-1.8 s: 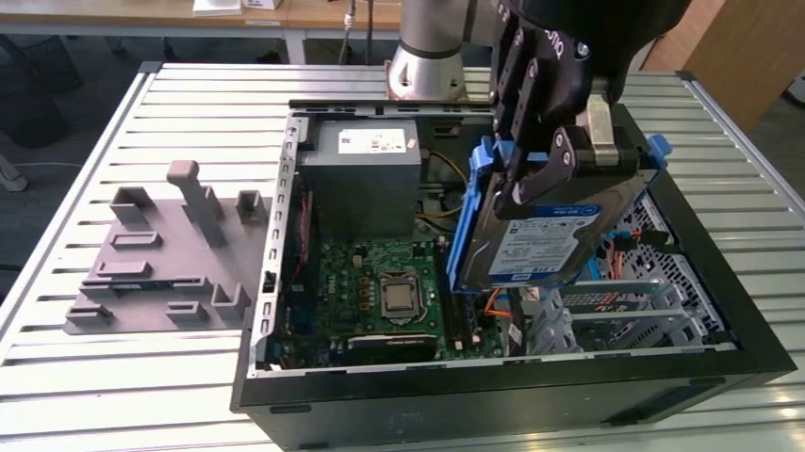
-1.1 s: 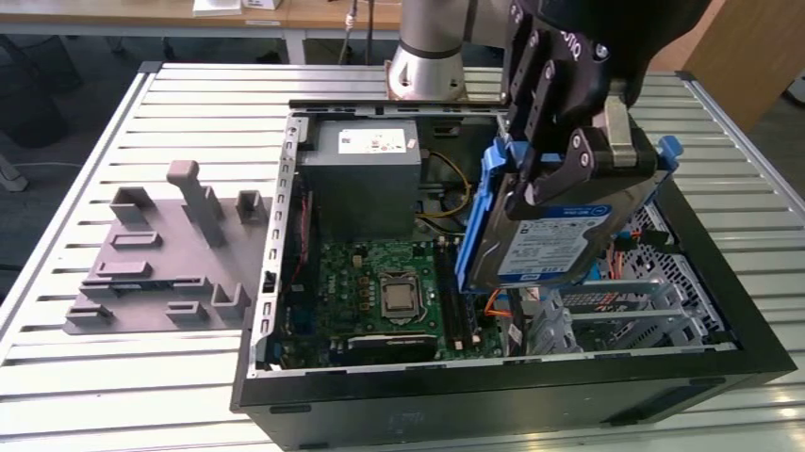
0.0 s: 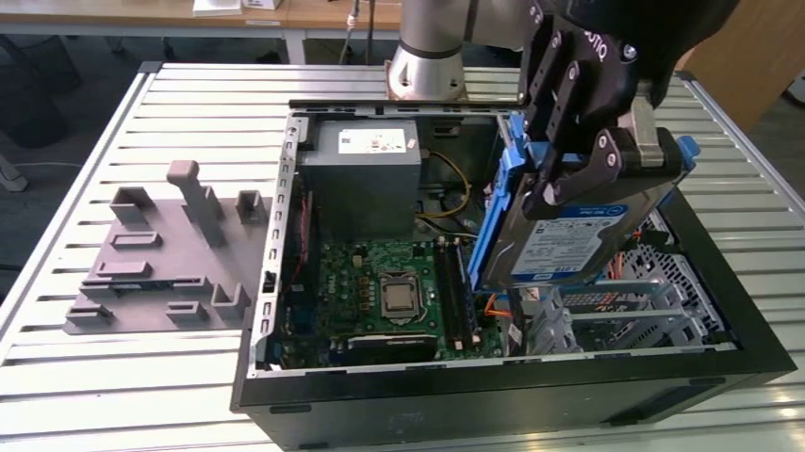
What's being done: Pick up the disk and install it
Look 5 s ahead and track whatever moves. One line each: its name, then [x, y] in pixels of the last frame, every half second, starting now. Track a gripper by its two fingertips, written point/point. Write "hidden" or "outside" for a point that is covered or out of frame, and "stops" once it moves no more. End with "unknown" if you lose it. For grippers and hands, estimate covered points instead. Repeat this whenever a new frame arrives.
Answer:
hard disk in blue caddy: [569, 217] [574, 218] [579, 219] [584, 220] [589, 221] [593, 221] [597, 221] [600, 222] [604, 222] [609, 223] [616, 226]
gripper: [528, 181]/[539, 212] [536, 181]/[547, 212] [538, 184]/[550, 215] [544, 186]/[556, 217] [551, 186]/[563, 218] [554, 187]/[565, 218] [555, 186]/[567, 218] [561, 186]/[574, 217] [566, 187]/[578, 218] [569, 188]/[582, 219] [576, 191]/[590, 223]

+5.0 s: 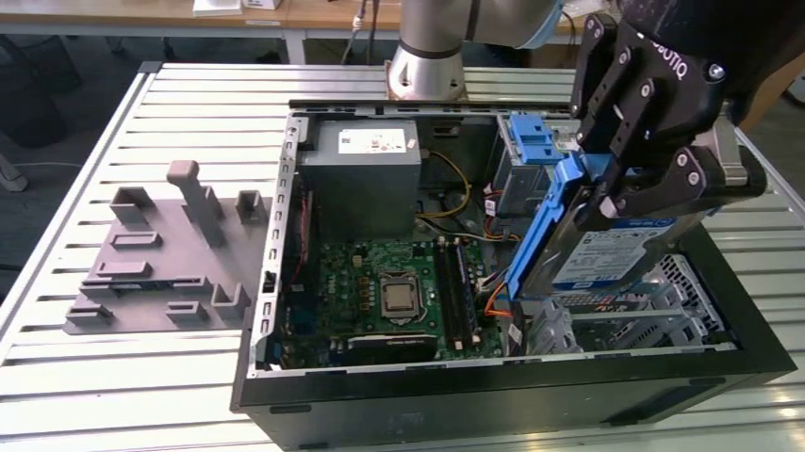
hard disk in blue caddy: [616, 226] [630, 228] [640, 229] [645, 229] [649, 230] [654, 230] [659, 231] [663, 231] [667, 231] stops
gripper: [576, 191]/[590, 223] [593, 192]/[607, 224] [603, 193]/[618, 224] [610, 193]/[625, 224] [616, 194]/[632, 225] [619, 194]/[636, 225] [624, 196]/[641, 227] [631, 197]/[648, 227] [636, 196]/[653, 227] stops

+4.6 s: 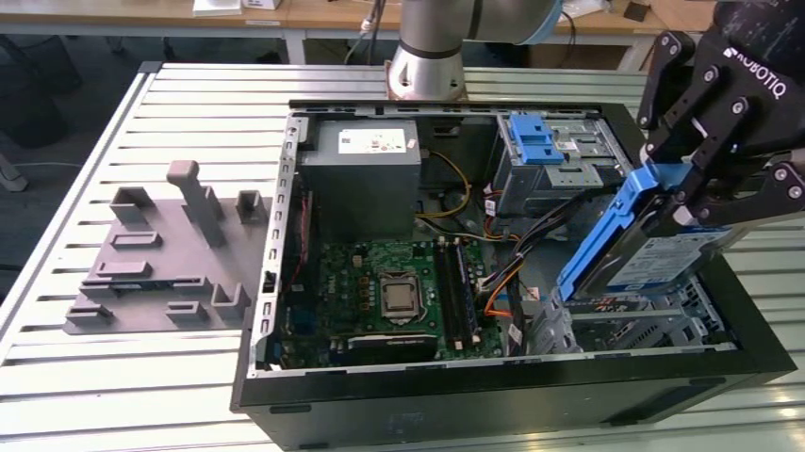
hard disk in blue caddy: [670, 232] [671, 235] [672, 238] [673, 241] [672, 244] [672, 247] [671, 249] [670, 252] [668, 255] [666, 258] [634, 292]
gripper: [640, 197]/[657, 227] [642, 199]/[659, 229] [644, 202]/[660, 233] [643, 206]/[660, 236] [642, 210]/[658, 241] [640, 213]/[656, 243] [639, 215]/[655, 245] [638, 217]/[653, 247] [636, 220]/[651, 250] [633, 223]/[648, 253] [631, 227]/[646, 257]

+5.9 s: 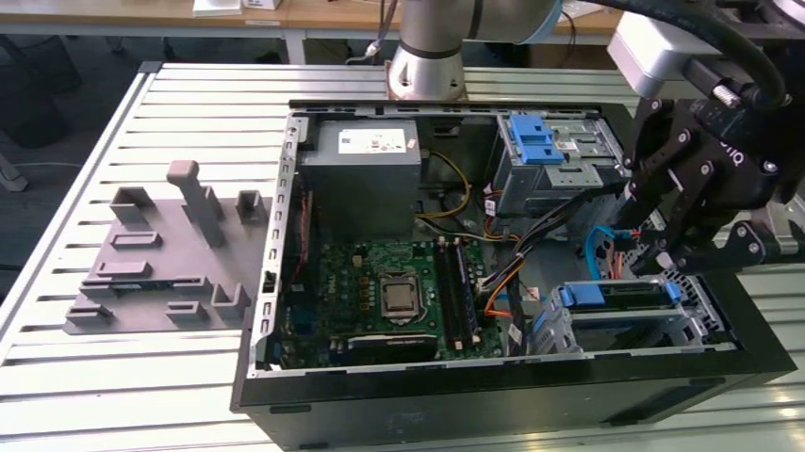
gripper: [625, 224]/[647, 269] [625, 238]/[638, 264] [627, 254]/[629, 256] [625, 258]/[625, 259] [623, 261]/[623, 262] [621, 263]/[622, 263] [620, 264]/[620, 265] [619, 266]/[619, 266] [620, 264]/[620, 265] [622, 259]/[622, 260] [624, 257]/[625, 258]

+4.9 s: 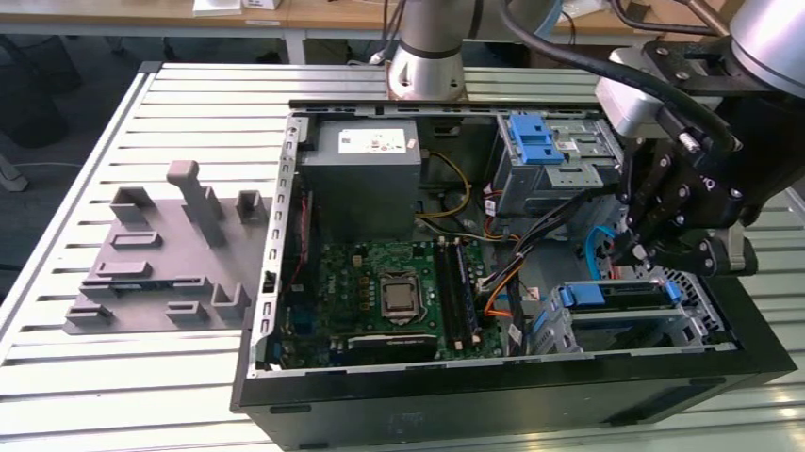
gripper: [624, 257]/[624, 258] [626, 257]/[626, 257] [627, 257]/[627, 258] [628, 257]/[628, 258] [630, 258]/[630, 258] [632, 258]/[633, 258] [635, 258]/[635, 258] [637, 258]/[638, 258] [643, 257]/[643, 258] [649, 256]/[649, 257] [654, 255]/[654, 256]

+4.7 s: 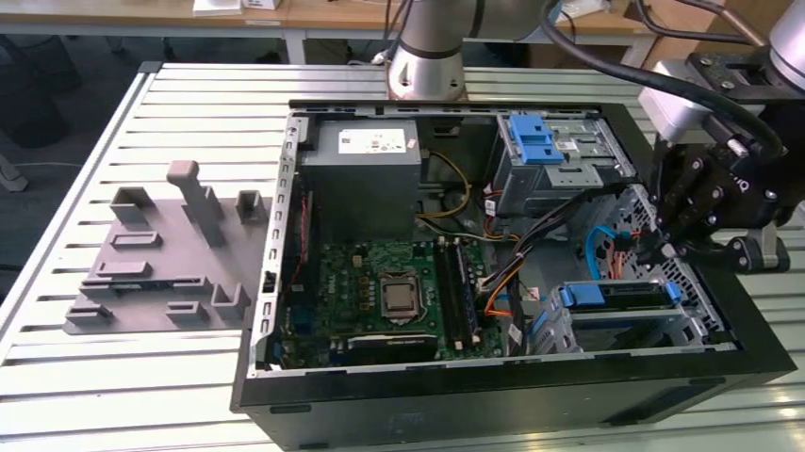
gripper: [651, 256]/[652, 256] [655, 254]/[655, 255] [654, 249]/[654, 250] [655, 245]/[655, 245] [650, 236]/[651, 237] [645, 227]/[645, 227] [640, 218]/[640, 219] [641, 217]/[642, 217] [649, 225]/[649, 226] stops

